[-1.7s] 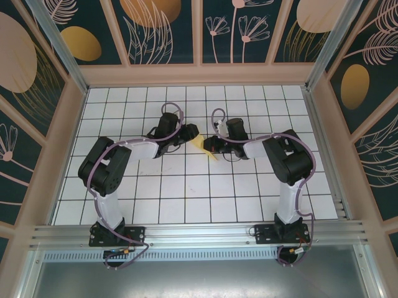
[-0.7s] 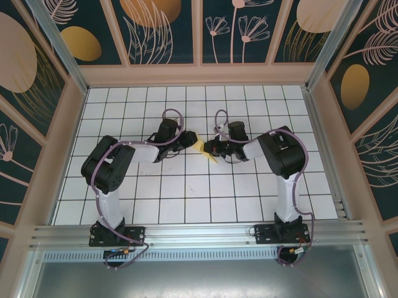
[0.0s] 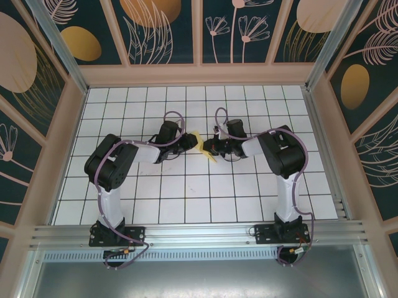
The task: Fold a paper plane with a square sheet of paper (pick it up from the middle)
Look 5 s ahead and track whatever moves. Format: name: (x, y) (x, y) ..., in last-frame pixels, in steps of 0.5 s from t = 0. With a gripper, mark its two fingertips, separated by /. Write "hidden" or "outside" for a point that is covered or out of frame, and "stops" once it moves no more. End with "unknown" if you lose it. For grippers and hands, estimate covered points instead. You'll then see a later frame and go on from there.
robot's right gripper: (201, 149)/(201, 149) (201, 148)/(202, 149) (201, 148)/(202, 149) (201, 148)/(202, 148) (203, 145)/(205, 147) (205, 146)/(209, 148) (203, 149)/(207, 151) (202, 150)/(203, 150) (205, 151)/(206, 151) (209, 151)/(210, 151) (211, 150)/(211, 151)

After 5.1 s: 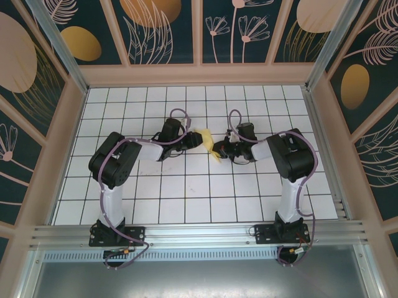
yellow folded paper: (207, 143) (199, 147) (198, 147) (198, 147) stops
robot's left gripper: (199, 140)/(203, 139) (193, 145)/(197, 144) stops
robot's right gripper: (211, 150)/(211, 150) (202, 152)/(202, 153) (201, 154)/(201, 155) (202, 154)/(202, 155) (202, 154)/(202, 154) (202, 152)/(204, 154) (203, 154)/(206, 155) (206, 157)/(206, 157) (209, 155)/(210, 156) stops

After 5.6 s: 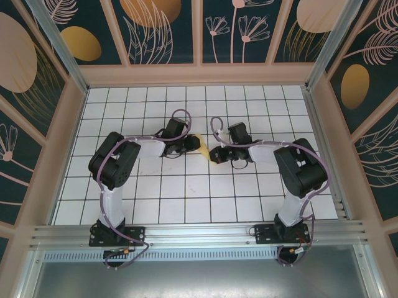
robot's right gripper: (209, 157)/(209, 157) (207, 158)/(207, 158) (207, 158)/(207, 158) (208, 159)/(208, 159) (208, 159)/(208, 159) (208, 158)/(208, 159) (210, 150)/(213, 151) (202, 151)/(203, 151) (206, 154)/(206, 155) (205, 155)/(206, 156) (206, 158)/(207, 158)

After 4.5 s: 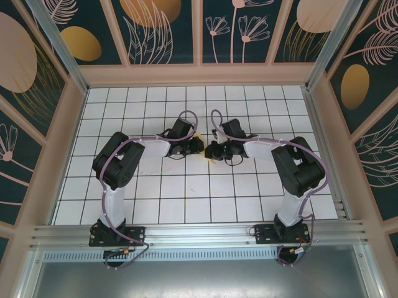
robot's left gripper: (199, 148)/(202, 148) (199, 148)/(202, 148) (199, 148)/(202, 148) (199, 148)/(202, 148) (199, 148)/(202, 148) (199, 148)/(202, 148) (199, 148)/(202, 148) (199, 147)/(203, 146) (194, 139)/(199, 139) (194, 140)/(197, 140) (193, 142)/(196, 142)
robot's right gripper: (205, 155)/(206, 156) (206, 158)/(207, 158) (208, 159)/(209, 159) (211, 162)/(212, 162) (214, 162)/(215, 162) (208, 153)/(209, 153) (204, 155)/(205, 155) (207, 158)/(207, 158) stops

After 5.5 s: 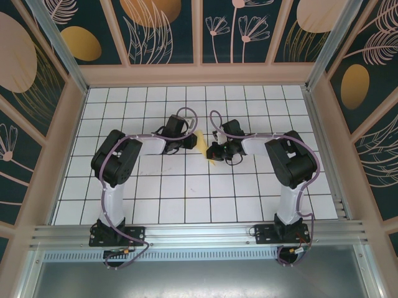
yellow folded paper: (201, 145) (200, 144) (200, 144) (200, 144) (201, 145) (203, 145) (205, 145) (206, 145) (210, 149) stops
robot's left gripper: (192, 139)/(195, 140) (189, 136)/(192, 136) (180, 131)/(184, 130) (181, 126)/(184, 125) (197, 141)/(200, 140) (200, 136)/(203, 135) (201, 137)/(204, 136) (199, 139)/(201, 138) stops
robot's right gripper: (207, 158)/(208, 158) (207, 158)/(208, 158) (207, 158)/(208, 158) (208, 156)/(208, 156) (206, 146)/(206, 146) (205, 155)/(206, 155) (207, 153)/(208, 153) (208, 153)/(208, 153) (212, 161)/(213, 161) (216, 165)/(217, 165) (220, 170)/(221, 171)

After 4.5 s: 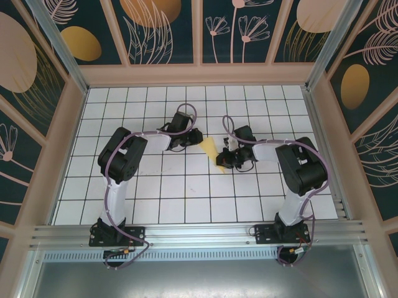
yellow folded paper: (211, 151) (211, 151) (209, 150) (207, 148) (208, 149) (207, 153) (207, 152) (208, 147) (208, 143) (205, 147) (201, 148)
robot's left gripper: (198, 139)/(200, 138) (198, 139)/(200, 138) (193, 135)/(199, 134) (186, 130)/(200, 128) (200, 137)/(212, 137) (197, 146)/(202, 146) (196, 147)/(203, 146) (198, 148)/(199, 147) (202, 132)/(203, 132) (199, 136)/(199, 136) (192, 143)/(193, 143)
robot's right gripper: (216, 164)/(216, 165) (220, 170)/(221, 171) (225, 158)/(230, 159) (230, 141)/(241, 145) (237, 139)/(250, 146) (241, 140)/(254, 147) (241, 140)/(253, 146) (240, 140)/(252, 147) (236, 133)/(250, 139) (213, 134)/(223, 137) (204, 143)/(212, 145)

